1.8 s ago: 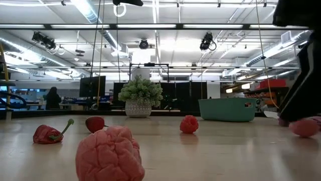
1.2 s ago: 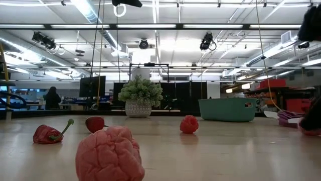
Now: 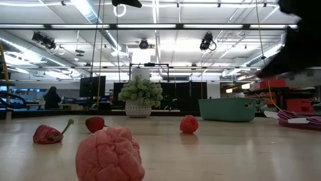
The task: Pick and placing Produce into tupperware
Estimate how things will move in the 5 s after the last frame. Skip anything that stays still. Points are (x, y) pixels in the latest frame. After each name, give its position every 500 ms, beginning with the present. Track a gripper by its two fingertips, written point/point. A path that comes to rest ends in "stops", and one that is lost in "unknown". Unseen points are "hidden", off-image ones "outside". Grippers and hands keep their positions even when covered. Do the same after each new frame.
red raspberry: (189, 125) (189, 125) (189, 125) (189, 125) (189, 125) (188, 125) (188, 106) (187, 88) hidden hidden hidden
robot's left gripper: (141, 5)/outside (141, 5)/outside (141, 6)/outside (139, 8)/outside (136, 12)/(137, 1) stops
robot's right gripper: (254, 75)/(256, 75) (226, 77)/(230, 76) (208, 88)/(214, 88) (191, 77)/(196, 82) (195, 58)/(195, 66) (178, 133)/(182, 127) (179, 135)/(184, 133) (177, 102)/(180, 101) (212, 70)/(217, 69) (225, 102)/(229, 100) (222, 104)/(229, 103)

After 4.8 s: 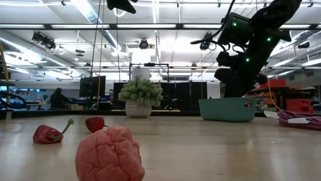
dark red strawberry: (95, 125) (95, 125) (95, 125) (95, 125) hidden (106, 120) (141, 100) (176, 80) hidden hidden hidden
robot's left gripper: (135, 12)/(136, 1) (127, 17)/(127, 6) (100, 54)/(92, 41) (103, 113)/(98, 113) (104, 134)/(104, 139) (110, 129)/(110, 130) (147, 106)/(148, 106) (198, 61)/(200, 60) (217, 75)/(219, 74) (222, 96)/(225, 95) (220, 96)/(225, 94)
robot's right gripper: (224, 104)/(230, 103) (206, 81)/(213, 83) (214, 39)/(216, 48) (218, 40)/(220, 48) (217, 40)/(220, 48) (216, 40)/(220, 48) (216, 39)/(219, 47) (236, 29)/(235, 43) (266, 63)/(266, 75) outside outside

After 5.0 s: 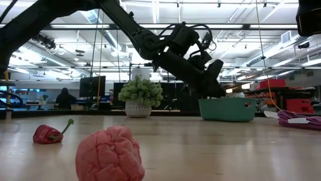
robot's left gripper: (220, 96)/(225, 94) (193, 47)/(195, 42) (128, 20)/(125, 14) outside (42, 35)/(39, 28) outside outside outside outside outside outside
robot's right gripper: outside (303, 91)/(298, 102) (248, 30)/(240, 55) (191, 77)/(187, 91) (152, 59)/(152, 66) (135, 84)/(137, 87) (136, 88)/(139, 91) (138, 87)/(141, 91) stops

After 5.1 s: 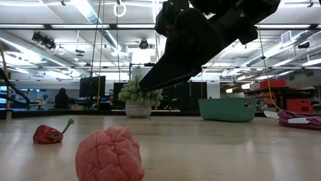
robot's left gripper: outside outside outside outside (60, 80)/(60, 81) (192, 47)/(192, 47) (212, 49)/(212, 49) (225, 76)/(225, 76) (218, 90)/(219, 90) (204, 34)/(206, 30) outside
robot's right gripper: (139, 87)/(140, 91) (139, 87)/(140, 91) (139, 87)/(140, 91) (138, 87)/(141, 92) (215, 100)/(214, 109) (320, 100)/(311, 109) outside (308, 92)/(306, 100) (300, 95)/(297, 102) (268, 69)/(261, 81) (195, 91)/(183, 105)

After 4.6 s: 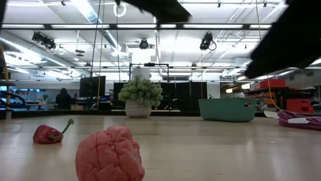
wrinkled pink fruit: (110, 156) (110, 156) hidden (110, 156) (154, 104) (198, 53) (222, 67) hidden hidden hidden hidden
robot's left gripper: (191, 21)/(192, 17) outside outside outside outside outside outside (82, 28)/(79, 25) (63, 82)/(59, 80) (9, 83)/outside outside
robot's right gripper: (251, 63)/(244, 78) (188, 101)/(170, 109) outside/(71, 164) outside outside (183, 53)/(184, 52) (220, 78)/(221, 77) (219, 90)/(222, 90) (210, 94)/(217, 94) (196, 84)/(201, 87) (199, 81)/(203, 84)

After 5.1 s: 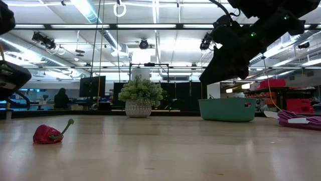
small dark red fruit: hidden hidden hidden (147, 41) (202, 56) (214, 86) hidden hidden hidden hidden hidden
robot's left gripper: outside outside (29, 84)/(28, 84) (157, 24)/(157, 24) (214, 36)/(215, 36) (231, 76)/(231, 76) (225, 86)/(226, 85) (221, 53)/(223, 46) outside outside outside
robot's right gripper: (199, 81)/(203, 84) (199, 81)/(203, 84) (199, 81)/(203, 84) (228, 74)/(229, 84) (250, 62)/(248, 74) outside (307, 82)/(302, 95) (281, 71)/(276, 82) (194, 72)/(191, 81) (69, 68)/(87, 71) (63, 84)/(78, 84)

